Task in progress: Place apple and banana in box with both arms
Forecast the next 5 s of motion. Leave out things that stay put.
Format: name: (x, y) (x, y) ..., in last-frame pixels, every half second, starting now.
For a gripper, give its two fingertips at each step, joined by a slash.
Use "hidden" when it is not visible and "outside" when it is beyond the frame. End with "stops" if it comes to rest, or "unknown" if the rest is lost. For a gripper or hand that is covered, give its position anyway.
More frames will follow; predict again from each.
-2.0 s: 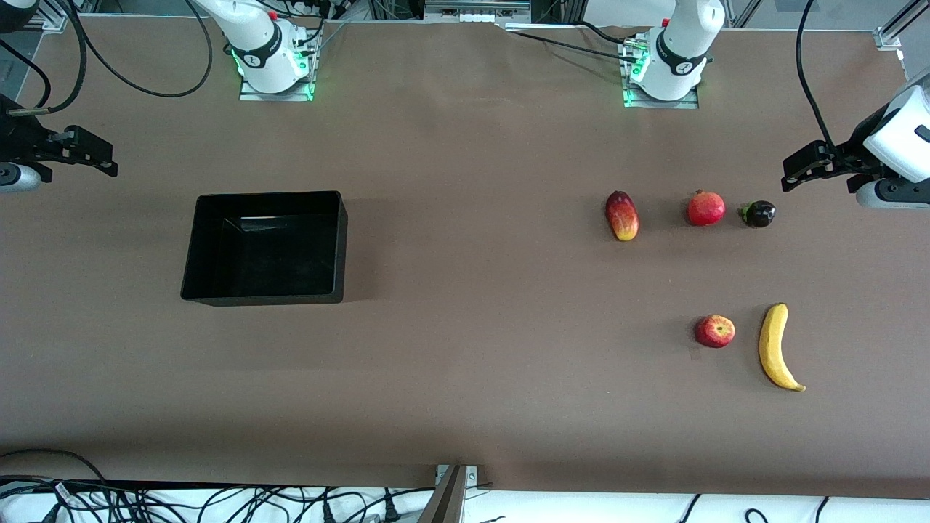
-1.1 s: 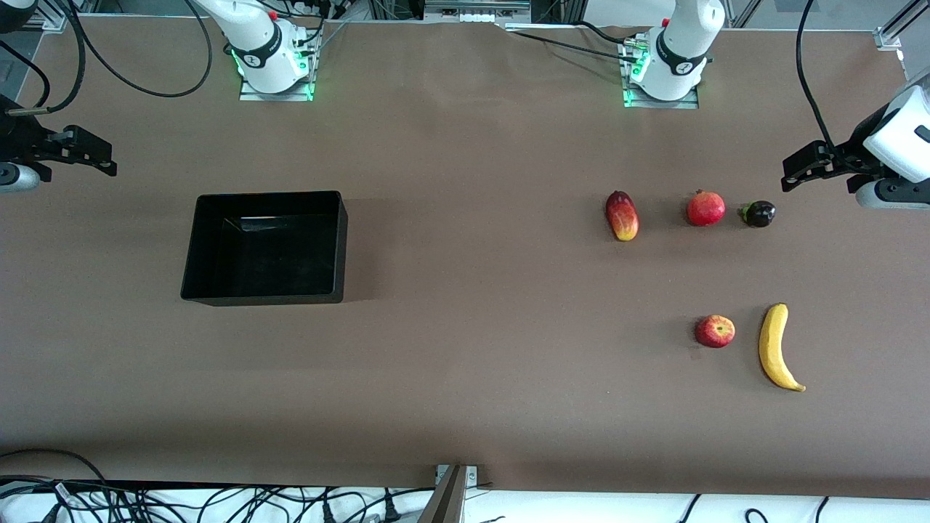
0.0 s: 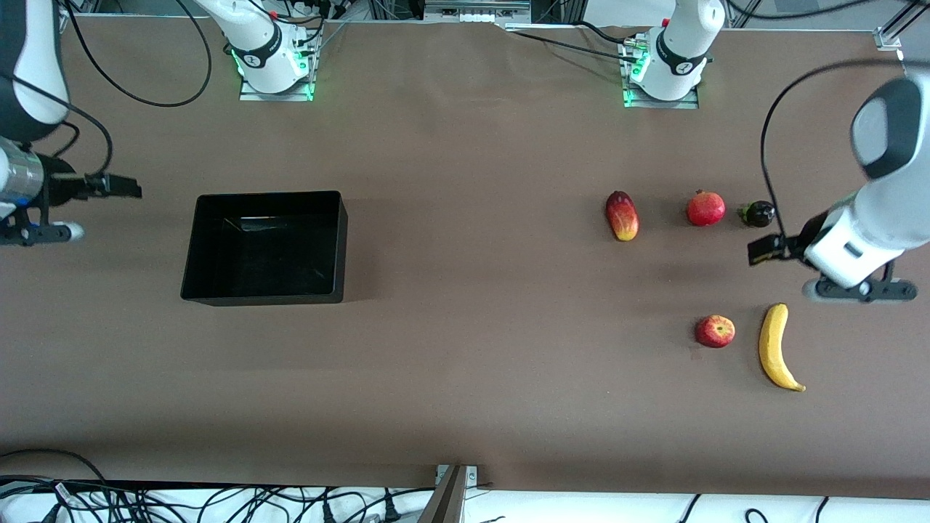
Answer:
black box: (266, 248) (266, 248) (266, 248) (266, 248) (281, 246) (362, 248) (441, 247) (513, 244) (551, 243) stops
red apple: (715, 331) (715, 331) (715, 331) (717, 330) (721, 329) (723, 326) (690, 301) (643, 269) hidden hidden hidden
robot's left gripper: (751, 260)/(804, 261) (715, 328)/(760, 329) (705, 343)/(746, 343) (695, 343)/(734, 342) (704, 344)/(730, 342) (706, 343)/(732, 341) (708, 321)/(736, 318) (637, 285)/(665, 278) (587, 260)/(614, 253) (559, 243)/(584, 237) (533, 238)/(558, 233)
robot's right gripper: (91, 193)/(140, 191) (130, 240)/(173, 241) (164, 235)/(204, 235) (194, 233)/(212, 232) (211, 237)/(213, 237) (270, 236)/(272, 236) (416, 219)/(418, 219) (475, 223)/(477, 223) (457, 231)/(483, 232) (341, 235)/(388, 234) (223, 236)/(274, 237)

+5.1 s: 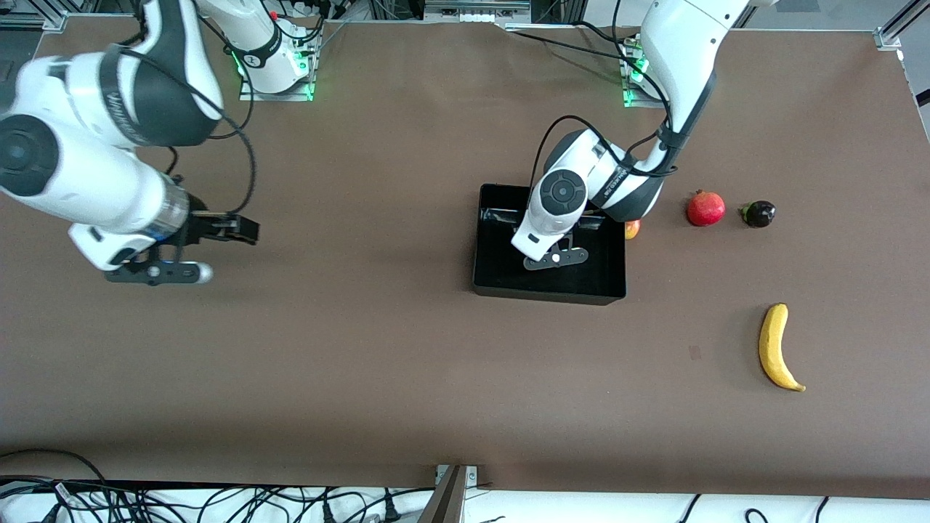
yellow banana: (776, 349) (776, 349) (776, 349) (776, 349) (776, 349) (776, 349) (776, 349) (771, 345) (702, 299) (632, 252) (590, 232)
robot's left gripper: (528, 236)/(552, 233) (520, 228)/(544, 224) (517, 229)/(542, 225) (524, 227)/(560, 219) (652, 268)/(695, 262) (776, 300)/(821, 309) (756, 327)/(798, 338) (750, 335)/(783, 343) (728, 315)/(743, 316) (621, 238)/(637, 238) (567, 223)/(581, 224)
robot's right gripper: (199, 237)/(250, 239) (143, 220)/(197, 218) (146, 220)/(200, 217) (132, 219)/(189, 214) (102, 210)/(161, 203) (78, 191)/(135, 186) (52, 163)/(112, 159) (61, 171)/(120, 166) (58, 176)/(117, 171) stops

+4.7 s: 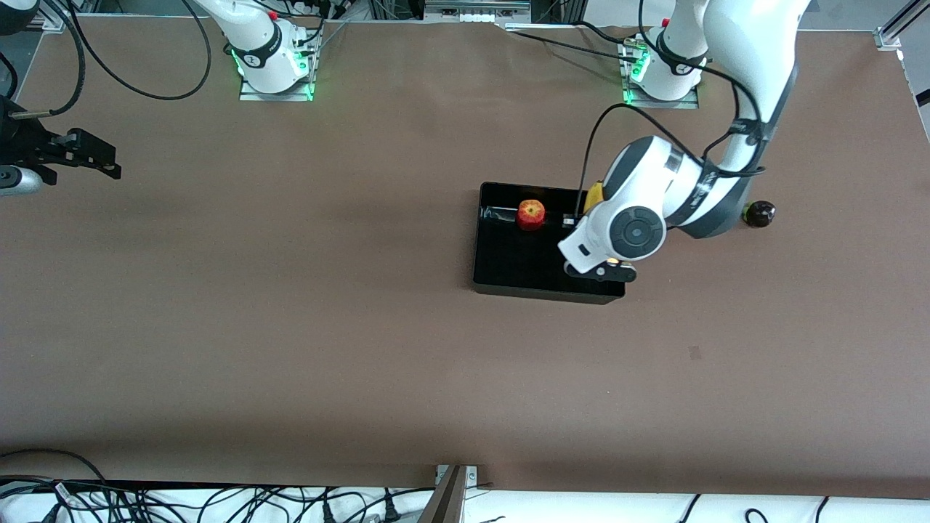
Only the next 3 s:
yellow banana: (599, 230) (581, 235) (570, 242) (568, 250) stops
robot's left gripper: (581, 223)/(596, 224) (559, 223)/(573, 226) (551, 234)/(564, 236) (552, 242)/(568, 244) (559, 240)/(598, 244) (643, 228)/(693, 223) (768, 214)/(822, 200)

